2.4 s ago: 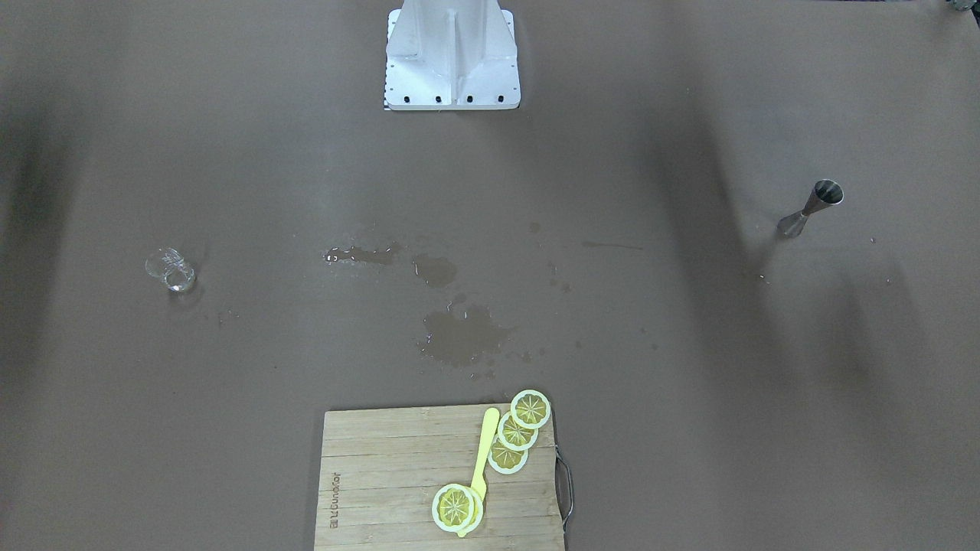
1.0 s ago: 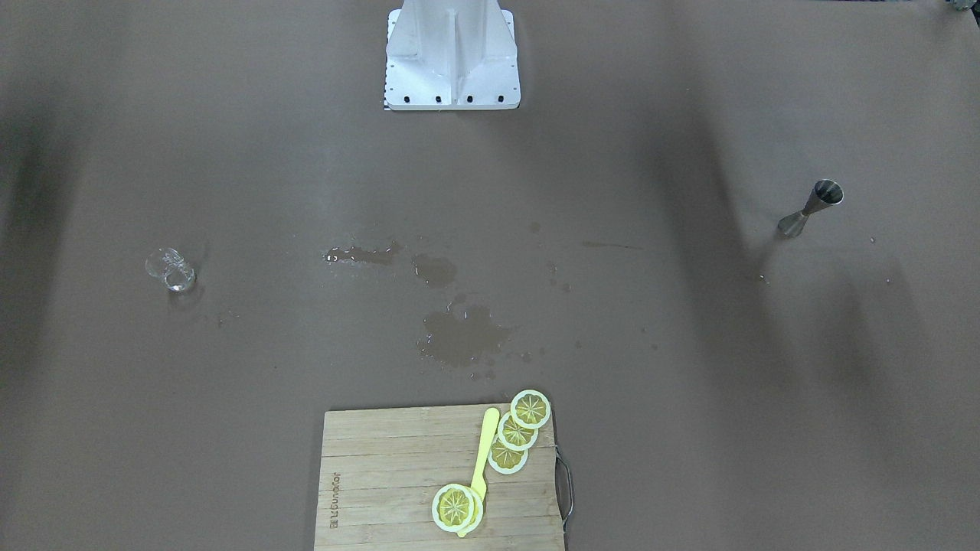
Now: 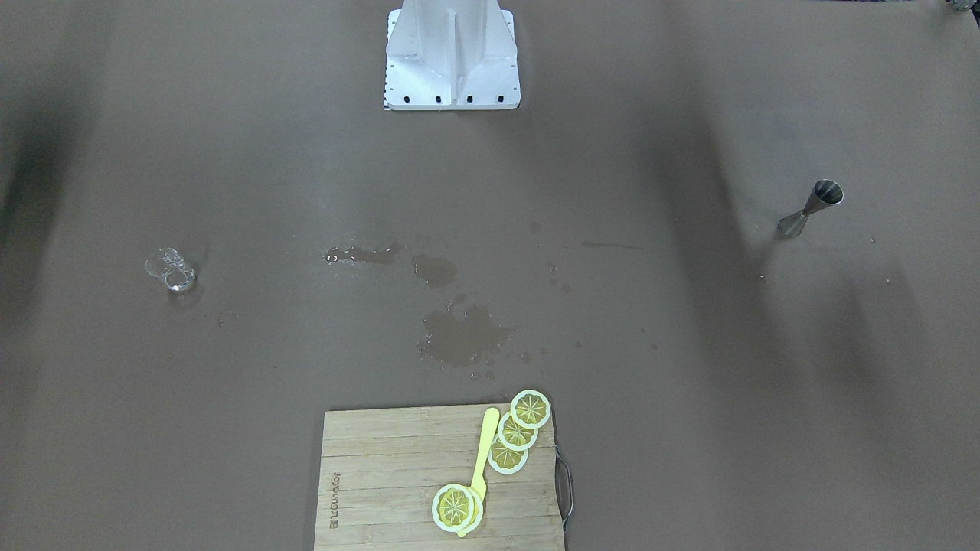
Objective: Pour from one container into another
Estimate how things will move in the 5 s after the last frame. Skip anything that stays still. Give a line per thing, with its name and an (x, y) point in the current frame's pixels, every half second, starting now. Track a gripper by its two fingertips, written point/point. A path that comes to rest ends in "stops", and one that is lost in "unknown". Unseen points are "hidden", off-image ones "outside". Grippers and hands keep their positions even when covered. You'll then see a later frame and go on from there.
robot's left gripper: outside outside outside outside outside outside outside outside outside outside outside/(950, 148)
robot's right gripper: outside outside (39, 223)/outside (69, 225)/(34, 278) (74, 245)/(44, 298) (106, 251)/(81, 304) (131, 248)/(111, 299) (151, 250)/(133, 300) (172, 246)/(158, 296) (181, 246)/(168, 293) (185, 247)/(175, 288)

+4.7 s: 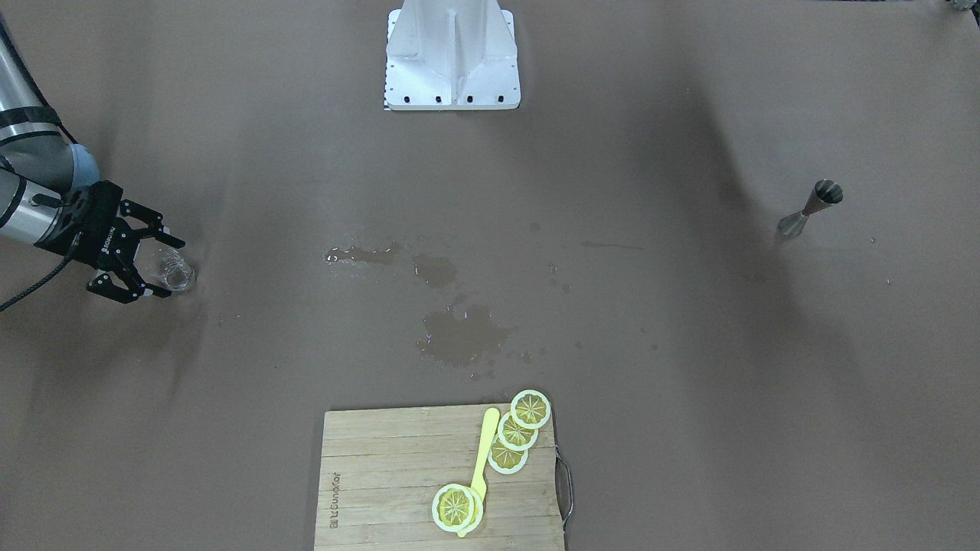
clear glass measuring cup: (171, 269) (168, 270) (165, 270) (159, 271) (134, 275) (110, 279) (93, 277) (96, 261) (99, 250) stops
robot's left gripper: outside (970, 168)/(916, 145) (941, 152)/(889, 131) (943, 160)/(889, 143) (924, 173)/(874, 156) (923, 179)/(872, 164) (906, 184)/(850, 175) (880, 182)/(825, 175) (847, 185)/(795, 176) (829, 188)/(779, 178) (831, 200)/(780, 194)
robot's right gripper: (184, 246)/(173, 291) (185, 248)/(175, 288) (183, 257)/(176, 283) (173, 263)/(166, 289) (132, 284)/(120, 312) (111, 285)/(97, 316) (118, 261)/(106, 293) (122, 239)/(110, 272) stops

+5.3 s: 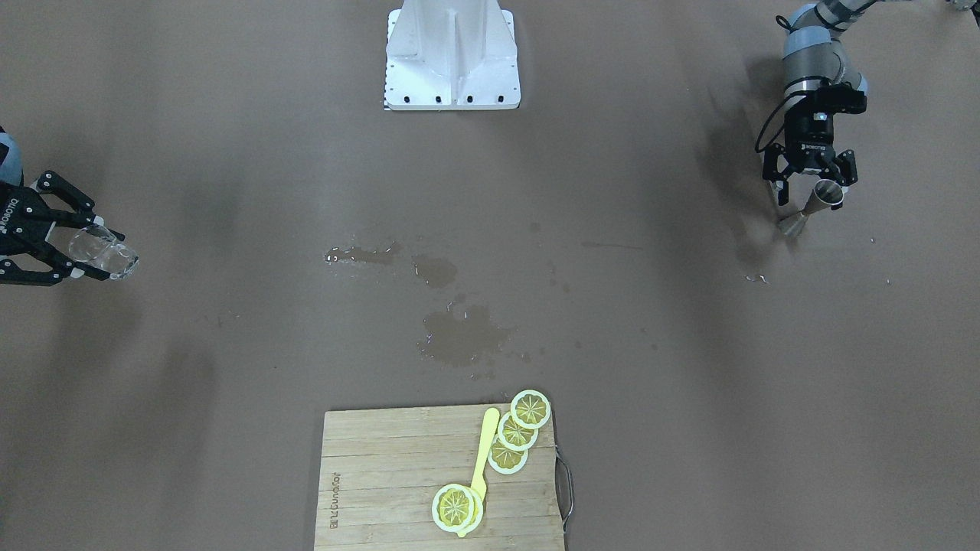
clear glass measuring cup: (103, 253) (105, 253) (107, 253) (107, 257) (107, 263) (109, 255) (110, 246) (127, 232) (170, 238) (231, 253) (297, 242)
steel double-cone jigger: (810, 208) (809, 207) (809, 207) (774, 197) (726, 184) (630, 217) (534, 249) (502, 255) (490, 258) stops
robot's left gripper: (835, 210)/(785, 206) (837, 221)/(793, 220) (813, 229)/(802, 228) (794, 218)/(782, 218) (731, 212)/(717, 211) (626, 256)/(611, 255) (540, 283)/(525, 280) (496, 291)/(481, 288) (495, 292)/(481, 289) (500, 294)/(486, 291) (503, 295)/(489, 292)
robot's right gripper: (126, 242)/(114, 274) (126, 242)/(115, 273) (127, 241)/(116, 273) (132, 242)/(122, 274) (131, 251)/(118, 284) (128, 246)/(113, 282) (137, 235)/(120, 271) (144, 220)/(126, 255) (186, 220)/(171, 255) (249, 244)/(237, 282) (313, 231)/(305, 270)

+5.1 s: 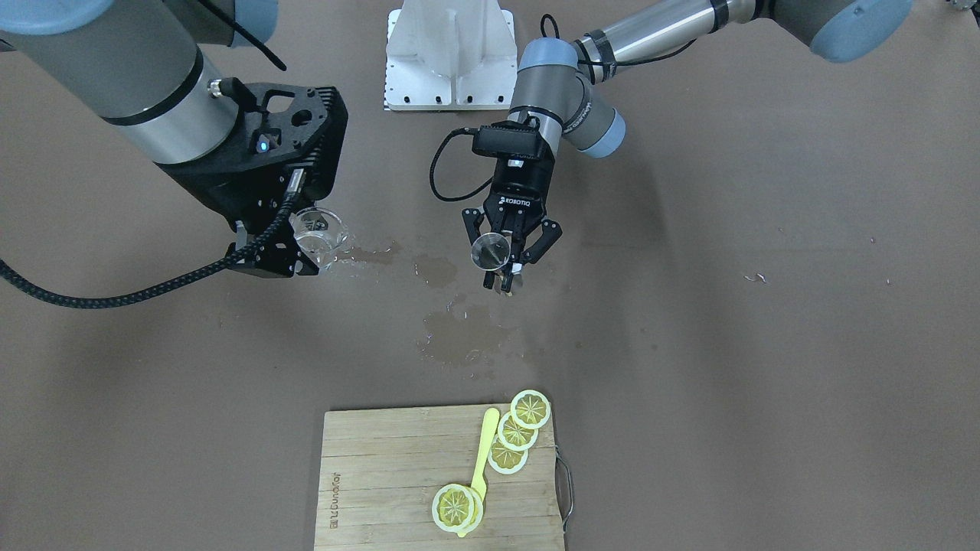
clear glass measuring cup: (315, 239) (363, 241) (404, 251) (440, 267) (447, 257) (452, 238) (453, 216) (452, 207) (455, 218) (459, 228) (464, 231)
robot's right gripper: (324, 228)/(317, 267) (373, 226)/(371, 262) (406, 246)/(405, 283) (437, 257)/(437, 293) (443, 243)/(443, 279) (444, 220)/(443, 257) (453, 194)/(453, 229) (440, 182)/(439, 218) (437, 195)/(435, 230) (445, 207)/(444, 243) (448, 214)/(447, 250)

